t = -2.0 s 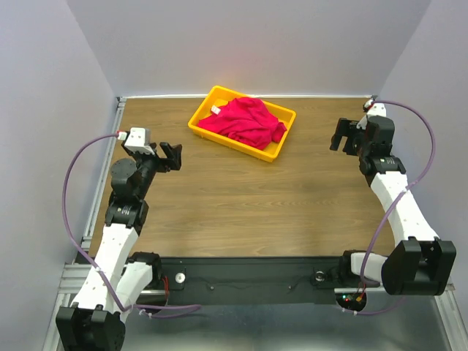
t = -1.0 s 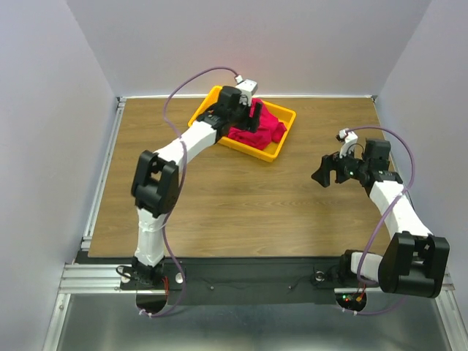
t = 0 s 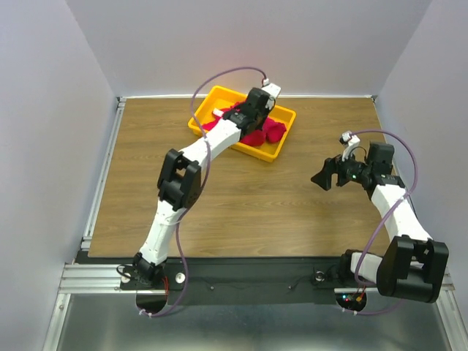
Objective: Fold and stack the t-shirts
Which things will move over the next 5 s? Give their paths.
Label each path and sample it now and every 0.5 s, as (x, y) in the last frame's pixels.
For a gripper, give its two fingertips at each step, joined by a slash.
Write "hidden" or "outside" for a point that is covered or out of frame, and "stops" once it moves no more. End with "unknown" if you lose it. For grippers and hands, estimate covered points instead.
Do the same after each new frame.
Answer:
red t-shirt: (247, 124) (275, 102) (255, 155) (244, 194) (249, 202) stops
yellow plastic bin: (242, 124) (242, 124) (242, 124) (242, 124) (242, 124) (242, 124) (244, 124) (241, 128) (211, 137) (159, 137) (131, 136)
robot's left gripper: (258, 119)/(258, 119) (247, 41)/(247, 41) (259, 130)/(259, 130) (249, 156)/(268, 167) (203, 113)/(225, 115) (188, 110)/(206, 111) (195, 114)/(206, 117) (200, 122)/(202, 122) (178, 157)/(180, 156) (143, 174)/(144, 172) (139, 176)/(139, 174)

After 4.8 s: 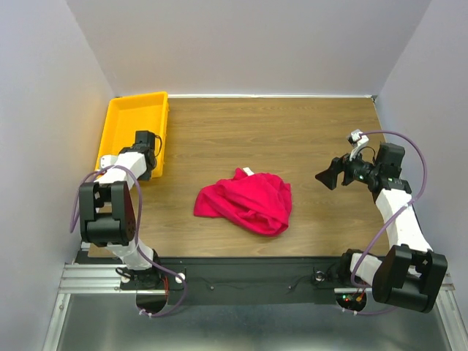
red t-shirt: (249, 202) (249, 202) (249, 202) (249, 202) (249, 202) (257, 210) (261, 215) stops
robot's left gripper: (140, 177)/(140, 174) (139, 177)/(139, 171) (135, 175)/(138, 158) (147, 165)/(164, 151) (170, 161)/(187, 157) (200, 173)/(216, 174) (243, 168)/(257, 178) (292, 182)/(298, 200) (303, 186)/(309, 202) (307, 198)/(308, 203) (307, 186)/(307, 186)
robot's right gripper: (316, 174)/(331, 165) (316, 174)/(331, 165) (314, 178)/(328, 166) (283, 190)/(290, 175) (273, 192)/(273, 192) (292, 226)/(292, 226) (298, 216)/(300, 205) (322, 189)/(331, 185) (336, 179)/(345, 178) (335, 178)/(344, 177) (331, 178)/(339, 176)

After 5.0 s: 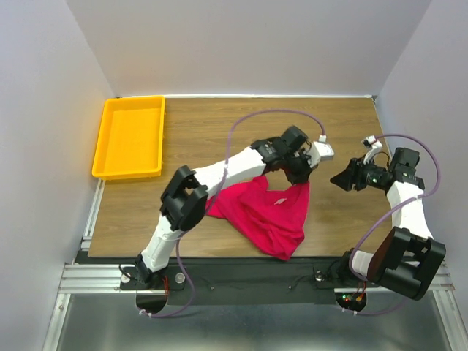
red t-shirt: (264, 214) (261, 180) (259, 171) (258, 161) (256, 152) (264, 170) (273, 187) (276, 203) (275, 207) stops
robot's left gripper: (307, 181)/(307, 181) (287, 128)/(287, 128) (270, 140)/(270, 140) (252, 149)/(252, 149) (237, 133)/(237, 133) (263, 68)/(263, 68) (225, 133)/(225, 133) (213, 184)/(214, 184) (215, 190)/(228, 191) (239, 188)/(251, 192) (255, 184)/(263, 193)
robot's right gripper: (331, 179)/(339, 176) (311, 177)/(315, 163) (287, 165)/(289, 147) (261, 169)/(261, 164) (281, 97)/(281, 97) (352, 10)/(352, 10) (272, 94)/(272, 94) (251, 167)/(251, 167) (267, 216)/(267, 204) (282, 205)/(285, 190) (299, 193)/(306, 181)

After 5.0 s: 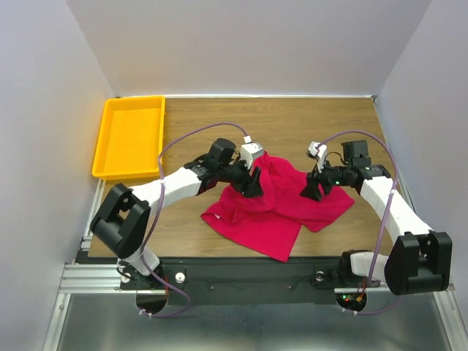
robot's left gripper: (255, 184)/(263, 193) (261, 196)/(261, 196) (245, 216)/(245, 216) (229, 206)/(243, 208) (230, 183)/(242, 182) (232, 184)/(242, 183) (240, 180)/(242, 180) (240, 178)/(243, 178) (240, 176)/(243, 176) (241, 179)/(241, 179) (235, 156)/(235, 156)
robot's right gripper: (299, 193)/(306, 181) (301, 193)/(307, 181) (301, 193)/(307, 182) (301, 193)/(307, 181) (301, 191)/(309, 180) (303, 191)/(311, 180) (304, 191)/(312, 180) (304, 191)/(312, 180) (305, 191)/(313, 180) (306, 190)/(315, 180) (326, 187)/(339, 178)

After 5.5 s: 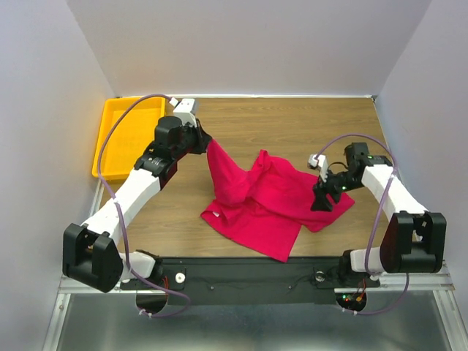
red t-shirt: (269, 203) (263, 197) (257, 193) (255, 194) (256, 196) (257, 197) (255, 199) (248, 206) (252, 208) stops
robot's left gripper: (211, 137)/(211, 137) (191, 126)/(191, 126) (178, 123)/(178, 123) (170, 125)/(170, 125) (176, 138)/(176, 138) (179, 139)/(179, 139) (181, 142)/(181, 142) (182, 146)/(182, 146) (181, 149)/(181, 149) (182, 153)/(182, 153) (183, 153)/(183, 153)
robot's right gripper: (311, 209)/(315, 196) (317, 194)/(326, 184) (319, 192)/(330, 184) (318, 191)/(330, 186) (320, 184)/(331, 179) (320, 183)/(324, 181) (317, 172)/(317, 172) (308, 244)/(307, 242) (302, 192)/(308, 185) (296, 200)/(302, 196) (300, 225)/(298, 214)

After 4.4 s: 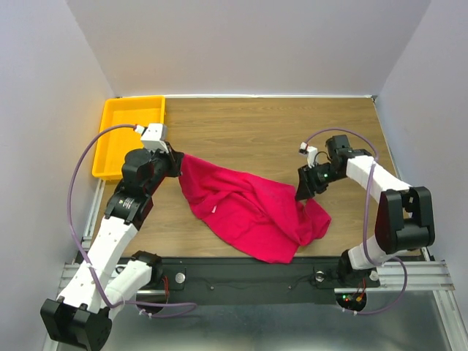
red t-shirt: (252, 209) (252, 209) (252, 209) (252, 207) (257, 199) (261, 196) (266, 203) (271, 209) (271, 209) (271, 209) (270, 201)
robot's left gripper: (182, 153)/(182, 153) (183, 153)/(183, 153) (184, 153)/(184, 153) (184, 153)/(184, 153) (169, 142)/(169, 142) (148, 128)/(148, 128) (168, 156)/(168, 156) (198, 202)/(198, 202) (199, 196)/(199, 196) (199, 191)/(199, 191) (194, 175)/(194, 175)
robot's right gripper: (295, 199)/(302, 195) (303, 214)/(303, 204) (302, 236)/(299, 226) (304, 232)/(304, 232) (346, 165)/(346, 165) (376, 127)/(376, 127) (355, 182)/(355, 182) (341, 211)/(353, 195) (317, 177)/(328, 174) (312, 168)/(322, 166) (313, 166)/(313, 166)

